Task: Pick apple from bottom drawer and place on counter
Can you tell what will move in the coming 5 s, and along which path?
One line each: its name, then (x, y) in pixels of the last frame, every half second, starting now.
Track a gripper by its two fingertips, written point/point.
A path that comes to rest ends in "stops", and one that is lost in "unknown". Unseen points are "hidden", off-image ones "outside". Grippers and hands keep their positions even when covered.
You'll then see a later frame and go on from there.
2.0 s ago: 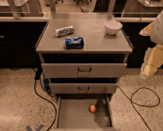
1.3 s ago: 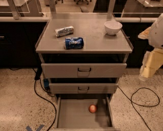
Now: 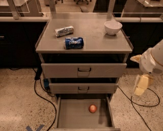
robot gripper with yellow fingers: (136, 96)/(130, 59) (126, 100)/(122, 67) (121, 102)/(118, 71) (119, 103)/(116, 73) (116, 103)/(114, 76) (114, 109)/(112, 82) (110, 114)/(110, 87) (108, 117)/(109, 90) (107, 118)/(108, 92) (104, 120)/(106, 96) (101, 121)/(104, 99)

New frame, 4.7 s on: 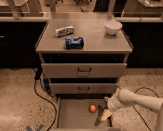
robot gripper with yellow fingers: (102, 121)/(104, 98) (100, 122)/(103, 99) (97, 123)/(100, 101) (93, 123)/(97, 102) (88, 124)/(93, 104) (88, 123)/(93, 103) (88, 121)/(93, 102) (89, 120)/(93, 100) stops

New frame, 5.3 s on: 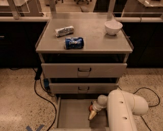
robot gripper with yellow fingers: (90, 119)/(93, 101) (90, 117)/(92, 103) (90, 116)/(91, 105) (90, 114)/(91, 106) (90, 114)/(91, 106) (90, 114)/(91, 106) (90, 114)/(91, 106) (90, 115)/(91, 105) (90, 118)/(93, 103) (90, 120)/(94, 102) (90, 118)/(93, 104)

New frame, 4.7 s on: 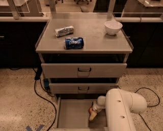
red apple: (93, 110) (93, 110) (93, 110) (93, 110) (93, 110) (94, 110) (95, 109) (95, 108) (94, 108) (93, 105) (94, 102)
robot gripper with yellow fingers: (90, 120)/(94, 102) (90, 116)/(92, 105) (90, 115)/(91, 106) (90, 115)/(91, 106) (90, 115)/(91, 106) (91, 115)/(92, 106) (92, 115)/(94, 105) (93, 114)/(94, 103) (92, 113)/(93, 102) (91, 111)/(92, 100) (91, 108)/(92, 96)

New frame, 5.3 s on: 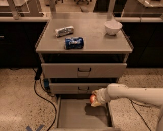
red apple: (94, 99) (94, 98) (93, 94) (89, 82) (88, 76) (87, 71) (87, 61) (89, 46) (90, 45) (92, 42) (95, 33)
robot gripper with yellow fingers: (92, 105)/(92, 93) (92, 105)/(92, 92) (91, 101)/(90, 88) (87, 90)/(86, 75) (86, 84)/(83, 69) (85, 79)/(82, 63) (85, 70)/(82, 53) (87, 56)/(84, 38) (89, 54)/(85, 37) (91, 50)/(87, 34) (94, 40)/(89, 26)

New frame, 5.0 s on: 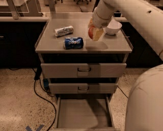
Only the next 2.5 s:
red apple: (95, 33) (99, 32) (102, 34) (101, 34) (101, 34) (101, 37)
robot gripper with yellow fingers: (94, 40)/(89, 26) (98, 39)/(93, 26) (101, 40)/(97, 28) (100, 41)/(97, 28) (100, 41)/(97, 28) (103, 45)/(98, 21)

